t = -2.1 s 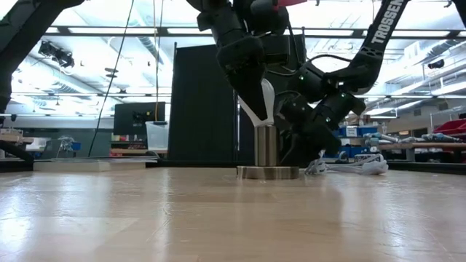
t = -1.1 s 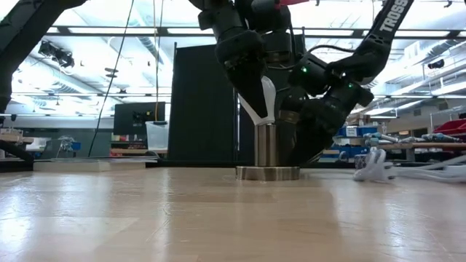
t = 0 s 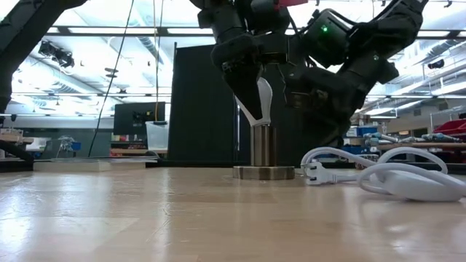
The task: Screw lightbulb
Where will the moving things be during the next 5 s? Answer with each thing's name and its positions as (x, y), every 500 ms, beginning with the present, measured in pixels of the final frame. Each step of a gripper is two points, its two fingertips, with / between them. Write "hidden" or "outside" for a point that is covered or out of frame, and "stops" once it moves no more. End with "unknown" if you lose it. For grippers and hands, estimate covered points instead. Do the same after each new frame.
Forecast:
white power cord with plug: (393, 176) (393, 176) (391, 176) (396, 175) (402, 174) (410, 173) (417, 173) stops
robot's right gripper: (292, 162)/(292, 163) (309, 156)/(312, 162) (307, 157)/(310, 160) (291, 170)/(292, 172) (296, 181)/(296, 181) (304, 161)/(304, 161) (295, 140)/(295, 142) (303, 157)/(305, 161) (302, 156)/(305, 159) (306, 168)/(307, 171) (303, 178)/(304, 178)

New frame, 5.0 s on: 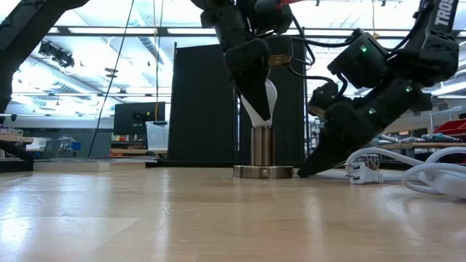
white power cord with plug: (417, 173) (418, 173) (414, 173) (410, 173) (408, 172) (409, 172) (411, 173) (414, 173) (417, 173) (409, 174) (398, 174)
robot's left gripper: (266, 124)/(267, 121) (266, 126)/(267, 122) (269, 126)/(268, 121) (269, 126)/(267, 121) (268, 127)/(266, 121) (268, 124)/(266, 118) (272, 123)/(271, 117) (271, 123)/(269, 117) (272, 122)/(270, 116) (263, 124)/(263, 119) (256, 133)/(255, 130)
robot's right gripper: (303, 178)/(304, 178) (287, 164)/(287, 164) (285, 154)/(284, 164) (279, 154)/(283, 162) (317, 164)/(314, 171) (295, 129)/(288, 139) (294, 140)/(283, 148) (279, 140)/(266, 148) (271, 135)/(256, 141) (258, 141)/(252, 144) (248, 142)/(248, 144)

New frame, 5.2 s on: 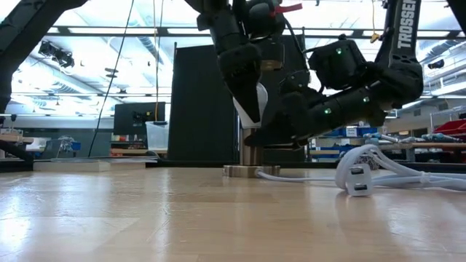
white light bulb: (250, 104) (250, 104) (256, 103) (256, 103) (256, 103) (257, 103) (257, 103) (258, 103) (257, 103) (260, 103) (263, 102)
metal lamp base: (251, 155) (253, 155) (256, 155) (256, 155) (256, 155) (257, 155) (257, 155) (258, 155) (256, 155) (259, 155) (263, 155)
white power cord with plug: (393, 175) (386, 175) (390, 175) (390, 175) (390, 175) (390, 175) (390, 175) (390, 175) (384, 175) (375, 176) (371, 177)
robot's left gripper: (255, 134)/(256, 131) (256, 135)/(257, 131) (259, 134)/(262, 130) (260, 134)/(262, 130) (260, 134)/(262, 130) (261, 133)/(263, 129) (265, 131)/(266, 127) (265, 131)/(266, 127) (263, 132)/(264, 128) (266, 131)/(267, 127) (269, 130)/(270, 125)
robot's right gripper: (247, 142)/(250, 144) (246, 140)/(253, 140) (249, 136)/(260, 142) (263, 145)/(267, 149) (286, 137)/(276, 147) (274, 135)/(262, 142) (267, 138)/(249, 145) (256, 147)/(244, 150) (248, 152)/(241, 154) (253, 152)/(253, 154) (253, 148)/(258, 149)

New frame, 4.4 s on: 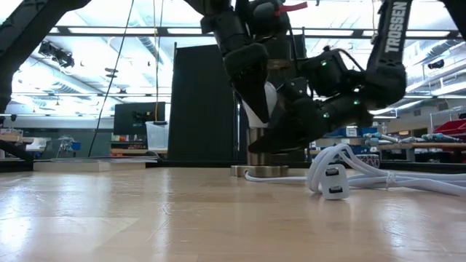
white light bulb: (259, 103) (262, 103) (264, 102) (265, 103) (265, 103) (264, 103) (265, 103) (265, 102) (264, 101) (262, 100) (274, 100)
metal lamp base: (258, 155) (263, 155) (266, 156) (267, 156) (266, 156) (265, 156) (266, 156) (266, 156) (261, 155) (256, 154) (271, 155)
white power cord with plug: (376, 176) (372, 177) (368, 177) (367, 177) (362, 178) (358, 179) (358, 179) (357, 179) (353, 179) (348, 180) (354, 182)
robot's right gripper: (251, 152)/(250, 155) (253, 149)/(257, 150) (252, 146)/(257, 153) (279, 136)/(270, 149) (318, 116)/(293, 140) (294, 144)/(285, 151) (275, 146)/(261, 154) (265, 138)/(248, 143) (258, 145)/(250, 148) (250, 147)/(245, 152) (273, 150)/(264, 160)

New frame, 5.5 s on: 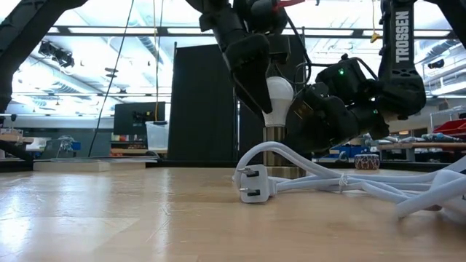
robot's left gripper: (266, 122)/(269, 114) (252, 119)/(253, 109) (246, 110)/(248, 99) (243, 67)/(250, 53) (252, 37)/(261, 21) (231, 40)/(240, 23) (241, 91)/(261, 72) (242, 138)/(266, 129) (255, 138)/(280, 133) (259, 146)/(283, 142) (264, 154)/(285, 151)
robot's right gripper: (273, 149)/(264, 159) (273, 147)/(264, 158) (295, 133)/(285, 144) (307, 99)/(300, 121) (326, 58)/(326, 82) (322, 21)/(324, 49) (320, 27)/(310, 49) (298, 34)/(290, 57) (301, 44)/(289, 65) (298, 55)/(286, 75) (299, 60)/(288, 79)

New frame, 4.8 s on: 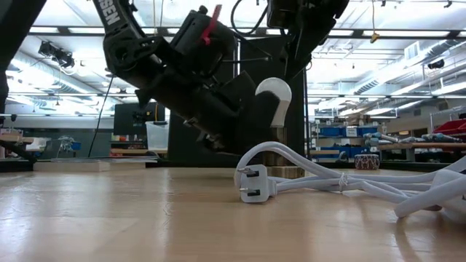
robot's left gripper: (261, 156)/(283, 153) (265, 154)/(284, 151) (268, 151)/(284, 148) (269, 150)/(283, 148) (272, 147)/(286, 146) (272, 147)/(286, 146) (273, 147)/(288, 145) (271, 149)/(288, 146) (271, 149)/(293, 144) (249, 145)/(269, 140) (249, 149)/(268, 144)
robot's right gripper: (299, 60)/(287, 79) (299, 60)/(288, 79) (299, 56)/(286, 76) (296, 67)/(282, 81) (296, 74)/(280, 82) (288, 70)/(270, 76) (278, 93)/(261, 97) (284, 81)/(270, 87) (292, 82)/(278, 89) (295, 77)/(282, 86) (292, 76)/(280, 87)

